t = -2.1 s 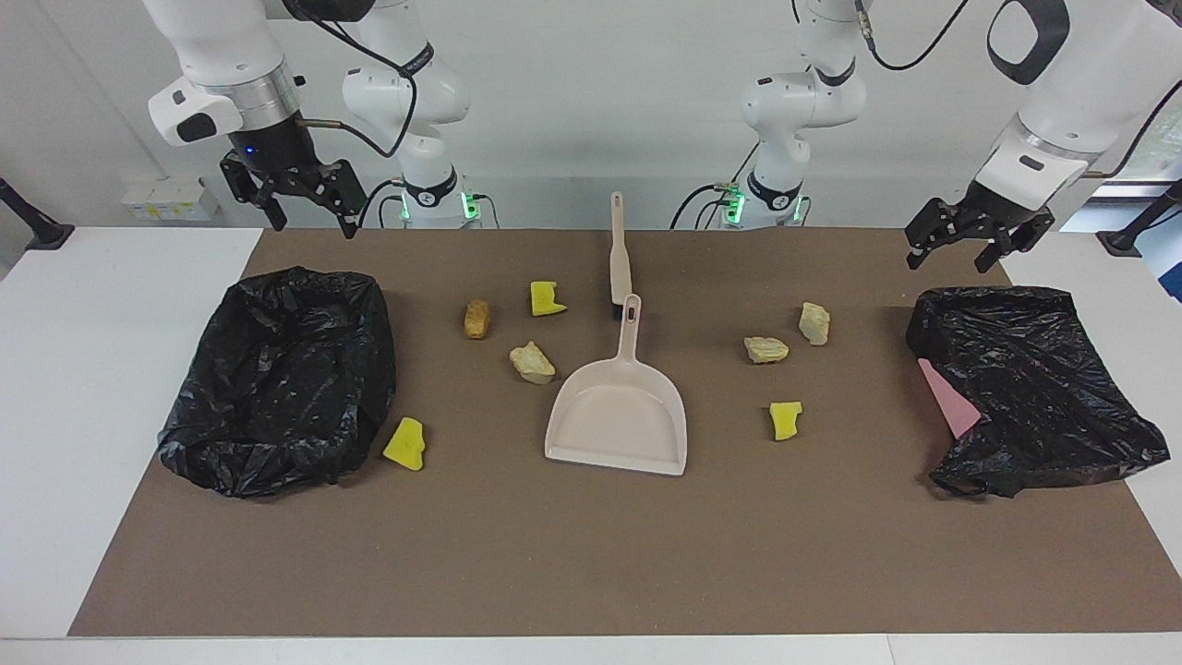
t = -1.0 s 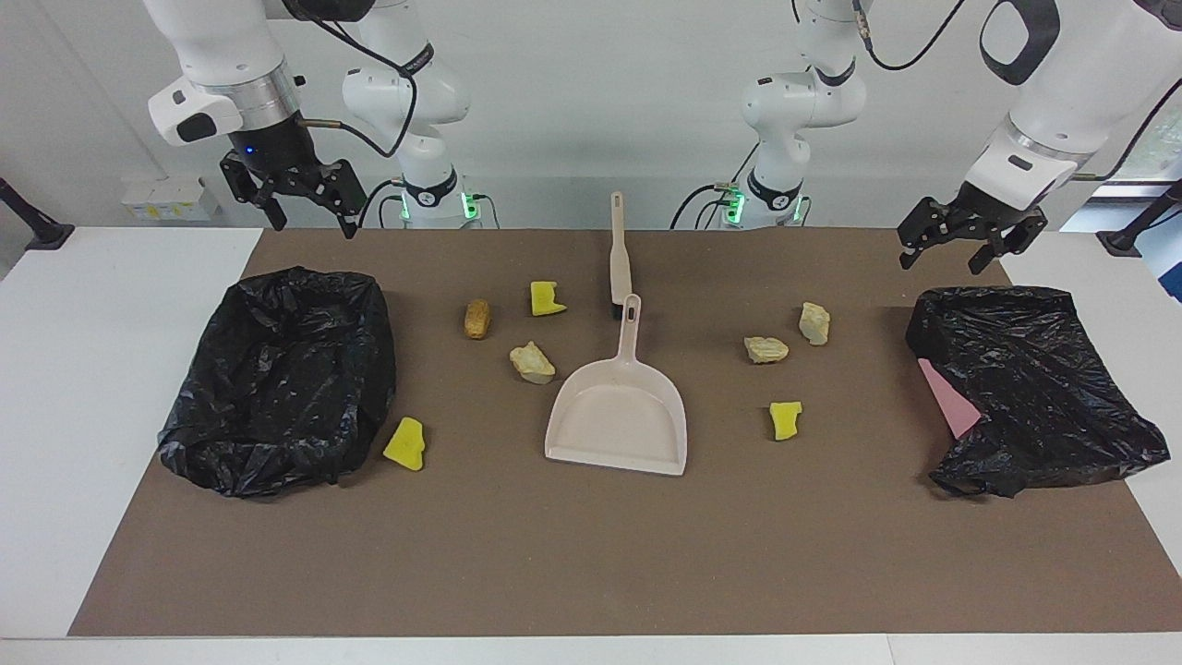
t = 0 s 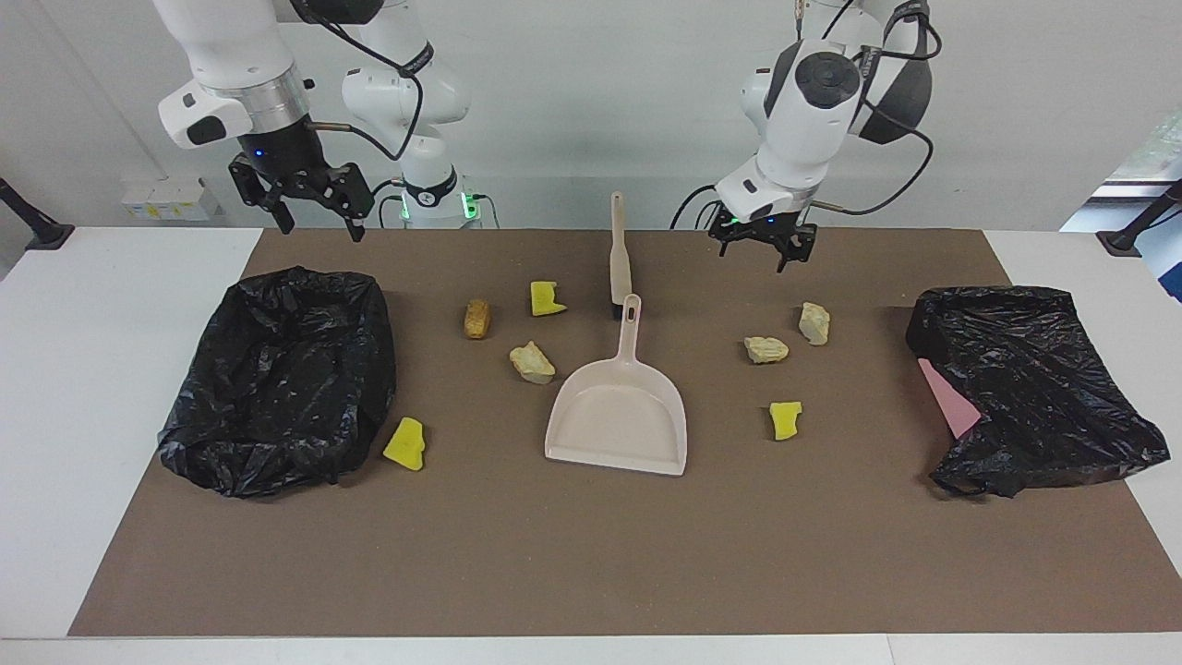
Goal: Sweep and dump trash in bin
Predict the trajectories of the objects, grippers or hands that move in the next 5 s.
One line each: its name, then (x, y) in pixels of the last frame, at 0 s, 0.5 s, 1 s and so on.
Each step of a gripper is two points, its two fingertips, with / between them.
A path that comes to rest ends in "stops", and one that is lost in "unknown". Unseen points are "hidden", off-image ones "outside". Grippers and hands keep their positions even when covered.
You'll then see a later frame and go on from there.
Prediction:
beige dustpan: (617, 406) (617, 406) (617, 406) (617, 406) (617, 406) (617, 406) (613, 409) (616, 414) (630, 424) (621, 431) (618, 427)
beige hand brush: (619, 259) (619, 259) (619, 259) hidden hidden (680, 270) (733, 280) (792, 287) (805, 287) (791, 318) (804, 342)
pale croissant piece: (815, 323) (815, 323) (815, 323) (815, 323) (815, 323) (815, 323) (815, 323) (815, 323) (813, 327) (801, 347) (785, 376)
robot's left gripper: (705, 255)/(757, 268) (626, 247)/(672, 254) (595, 229)/(636, 234) (599, 230)/(635, 234) (612, 234)/(624, 234) (644, 236)/(656, 232) (704, 253)/(713, 247) (761, 265)/(769, 257) (764, 267)/(772, 258) (754, 296)/(763, 290) (759, 316)/(771, 312)
robot's right gripper: (312, 239)/(376, 247) (476, 301)/(534, 313) (563, 330)/(618, 342) (604, 338)/(655, 350) (607, 341)/(655, 352) (609, 338)/(647, 347) (618, 341)/(634, 345) (607, 348)/(625, 349) (589, 363)/(605, 358) (548, 388)/(560, 375) (545, 401)/(554, 387)

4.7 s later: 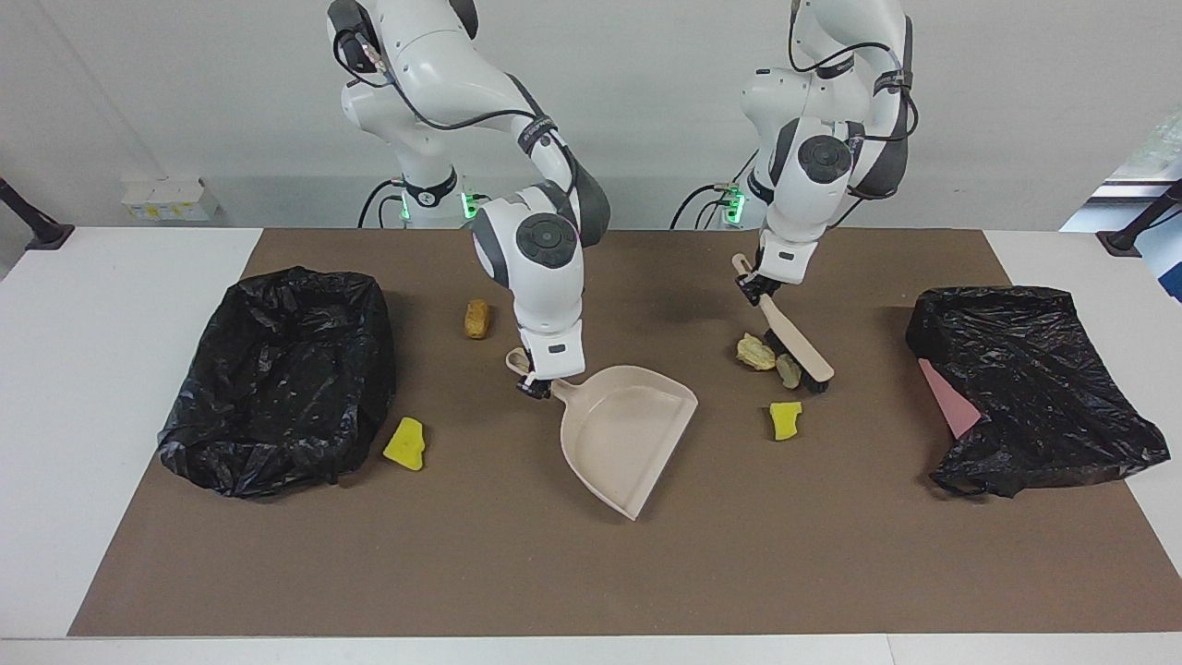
beige dustpan: (621, 429) (615, 425) (608, 407) (613, 400) stops
beige hand brush: (787, 331) (821, 352) (825, 349) (784, 360) (720, 355) (670, 348) (707, 331) (729, 322) (711, 325) (678, 328) (665, 328)
yellow sponge piece: (785, 419) (785, 425) (785, 425) (778, 429) (719, 422) (656, 423) (637, 425) stops
pale rounded bread piece: (755, 351) (757, 356) (755, 357) (743, 354) (718, 352) (701, 354) (695, 363) (696, 361) (684, 362) (647, 357) (624, 356)
pale croissant piece: (789, 368) (781, 384) (781, 384) (757, 395) (699, 393) (649, 391) (635, 390) (631, 385) stops
robot's left gripper: (752, 307)/(763, 303) (785, 318)/(797, 315) (796, 318)/(808, 315) (756, 327)/(767, 324) (684, 320)/(697, 319) (638, 311)/(650, 312) (681, 296)/(693, 293) (702, 294)/(712, 289) (672, 296)/(684, 295) (637, 297)/(649, 297) (631, 295)/(642, 293)

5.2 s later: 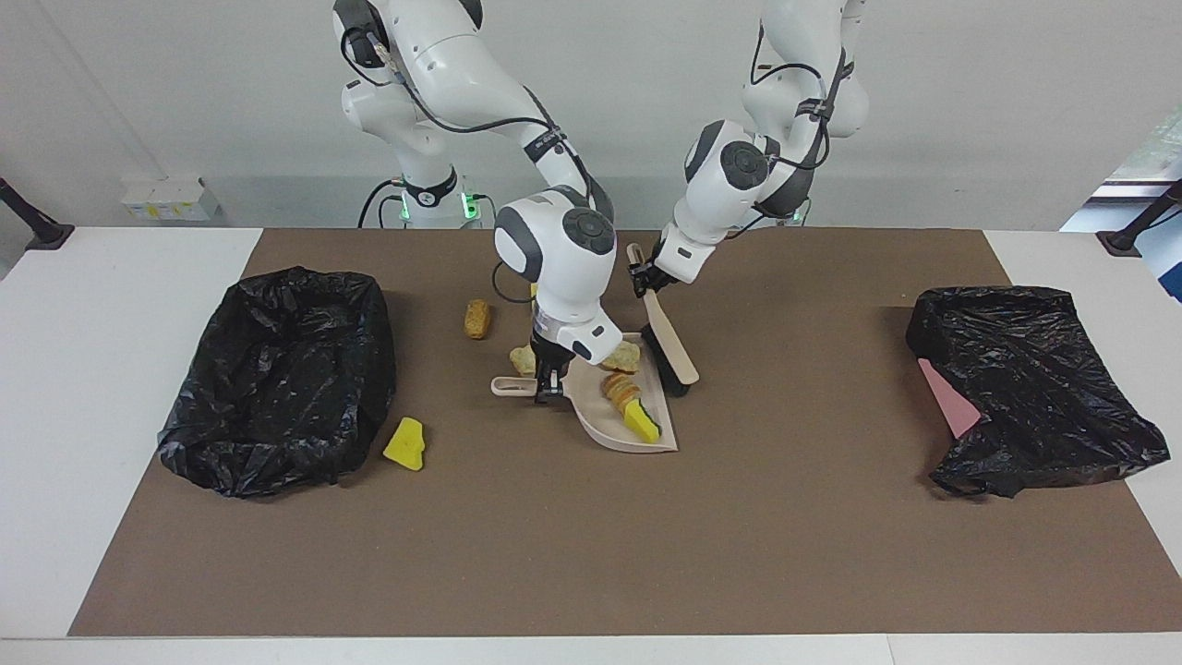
beige dustpan: (609, 392) (609, 392) (595, 392) (521, 385) (392, 357) (311, 332) (295, 318) (264, 307) (246, 308) (235, 313) (261, 323)
beige hand brush: (665, 327) (690, 319) (677, 304) (640, 277) stops
yellow sponge piece: (641, 421) (641, 421) (627, 422) (551, 420) (405, 396) (303, 372) (282, 356) (252, 353) (254, 387) (262, 424) (273, 412)
pale rounded bread piece: (621, 357) (621, 357) (609, 356) (548, 348) (431, 320) (354, 295) (338, 284) (309, 283) (321, 305) (337, 328) (329, 325)
pale croissant piece: (621, 390) (621, 390) (608, 390) (538, 383) (410, 355) (326, 330) (308, 316) (277, 313) (292, 350) (314, 392) (318, 395)
robot's left gripper: (643, 296)/(654, 294) (664, 287)/(676, 283) (634, 258)/(646, 257) (624, 248)/(636, 247) (616, 251)/(646, 248) (645, 276)/(689, 268) (724, 294)/(772, 290) (804, 299)/(854, 297) (824, 298)/(875, 295) (886, 291)/(944, 289) (910, 275)/(969, 274)
robot's right gripper: (540, 401)/(539, 387) (540, 402)/(538, 387) (520, 404)/(520, 389) (418, 383)/(423, 367) (298, 335)/(309, 319) (221, 291)/(236, 276) (206, 256)/(221, 243) (169, 249)/(184, 234) (141, 255)/(159, 239) (131, 253)/(149, 237) (169, 255)/(188, 241)

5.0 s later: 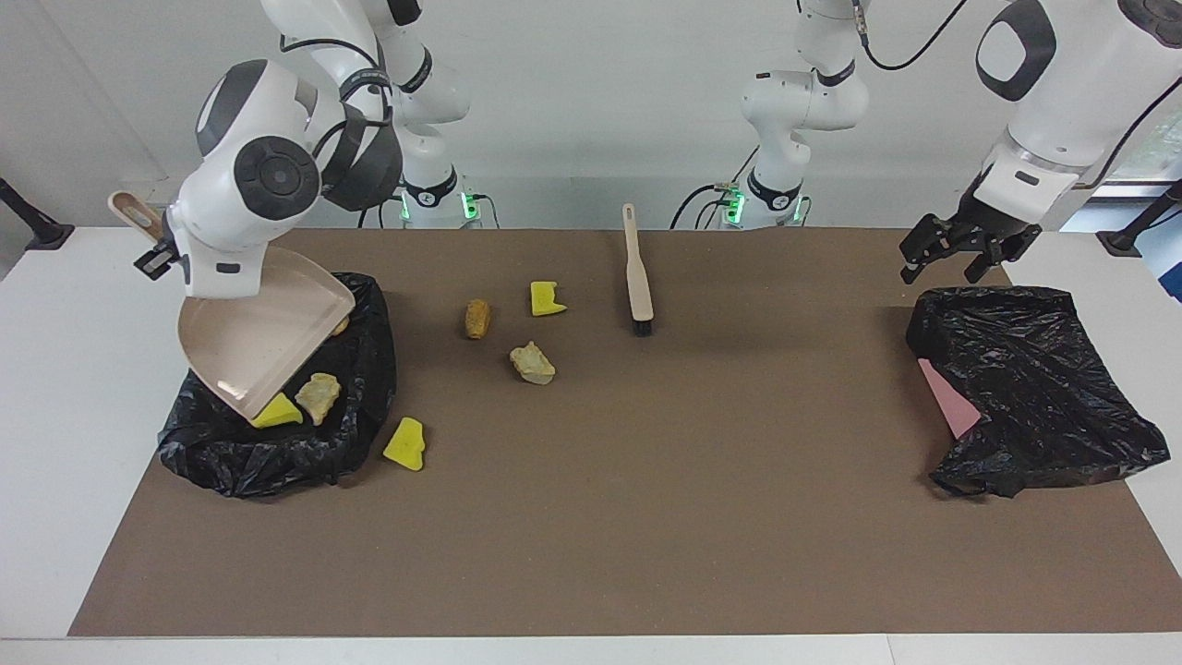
beige dustpan: (255, 320) (354, 367) (455, 405) (511, 431) (573, 439) (621, 443) (650, 439) stops
robot's left gripper: (910, 278)/(969, 276) (909, 257)/(969, 257) (906, 253)/(967, 252) (904, 252)/(966, 251) (900, 251)/(961, 252) (904, 251)/(966, 251) (904, 251)/(966, 251) (897, 248)/(959, 249) (894, 246)/(957, 247) (894, 245)/(957, 247) (872, 255)/(935, 259)
robot's right gripper: (161, 255)/(180, 240) (286, 290)/(307, 280) (414, 330)/(435, 325) (512, 355)/(532, 354) (607, 366)/(626, 368) (632, 372)/(650, 373) (636, 371)/(653, 372) (633, 369)/(651, 370) (635, 364)/(660, 363) (644, 312)/(675, 311) (636, 264)/(672, 262)

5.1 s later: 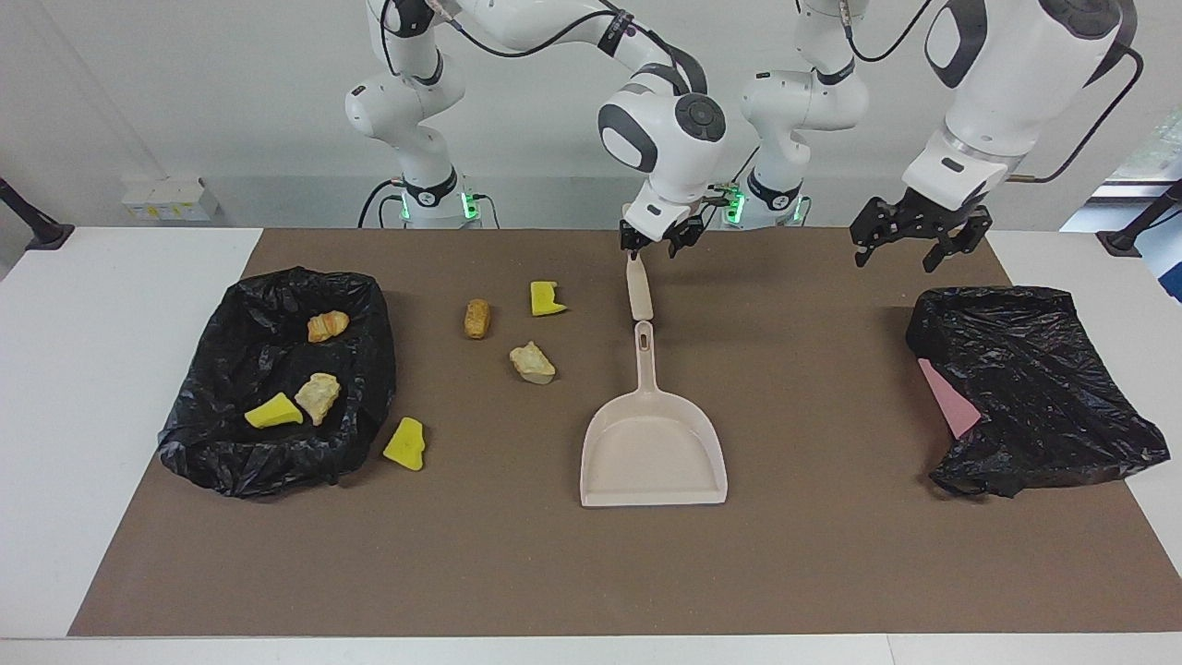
beige dustpan: (652, 440) (652, 440) (652, 440) (652, 440) (666, 446) (704, 465) (722, 445) (702, 407) (663, 350) (632, 324) (620, 325)
beige hand brush: (637, 275) (637, 275) (637, 275) (637, 275) (624, 268) (583, 248) (502, 279) (479, 283) (470, 293) (493, 309) (531, 334)
small brown bread roll: (476, 318) (476, 318) (476, 318) (476, 318) (476, 318) (476, 318) (476, 318) (476, 318) (485, 320) (507, 327) (551, 346)
pale bread chunk: (532, 362) (532, 362) (532, 362) (532, 362) (532, 362) (532, 362) (532, 362) (532, 362) (532, 362) (537, 366) (561, 381)
robot's left gripper: (860, 265)/(924, 270) (784, 320)/(845, 327) (679, 363)/(735, 367) (627, 367)/(677, 370) (645, 375)/(662, 376) (698, 387)/(715, 389) (755, 370)/(772, 378) (765, 344)/(775, 357) (721, 306)/(727, 320) (689, 295)/(693, 308) (678, 299)/(682, 311)
robot's right gripper: (634, 257)/(669, 254) (618, 234)/(650, 231) (619, 228)/(650, 225) (626, 229)/(641, 228) (634, 223)/(646, 223) (599, 197)/(611, 200) (537, 227)/(548, 234) (499, 238)/(510, 245) (488, 235)/(499, 242) (513, 261)/(524, 266) (530, 282)/(543, 284)

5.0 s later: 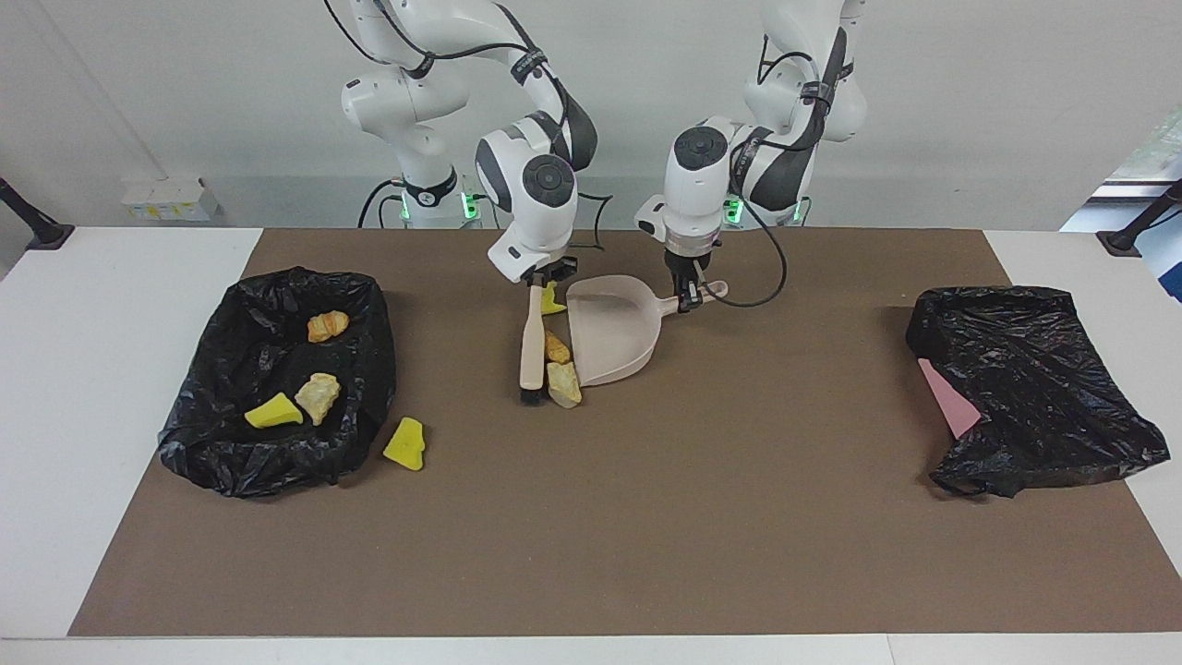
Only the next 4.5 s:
beige dustpan: (619, 325) (628, 344) (638, 359) (646, 365) (666, 353) (642, 327) (624, 311) (621, 308) (622, 312) (629, 323)
beige hand brush: (534, 336) (562, 336) (583, 327) (580, 310) (531, 294) (520, 275) (524, 268) (530, 276) (559, 295) (576, 307)
small brown bread roll: (554, 347) (594, 353) (627, 352) (646, 341) (668, 329) (646, 305) (628, 288) (624, 286) (625, 291) (631, 300)
pale bread chunk: (563, 382) (590, 392) (628, 384) (664, 371) (680, 363) (652, 337) (634, 321) (630, 318) (631, 321) (638, 331)
yellow sponge piece: (545, 297) (545, 297) (545, 297) (545, 297) (545, 297) (545, 297) (545, 297) (549, 301) (580, 323) (604, 339)
robot's left gripper: (678, 300)/(682, 312) (690, 314)/(695, 326) (700, 329)/(706, 341) (709, 336)/(715, 348) (734, 331)/(738, 345) (697, 310)/(697, 323) (683, 292)/(684, 305) (680, 291)/(682, 303) (680, 293)/(682, 305) (686, 299)/(688, 311)
robot's right gripper: (531, 283)/(543, 284) (543, 286)/(556, 285) (554, 284)/(566, 280) (549, 265)/(561, 261) (523, 238)/(536, 239) (528, 218)/(540, 222) (545, 218)/(556, 223) (547, 227)/(558, 231) (567, 248)/(579, 250) (593, 249)/(606, 251)

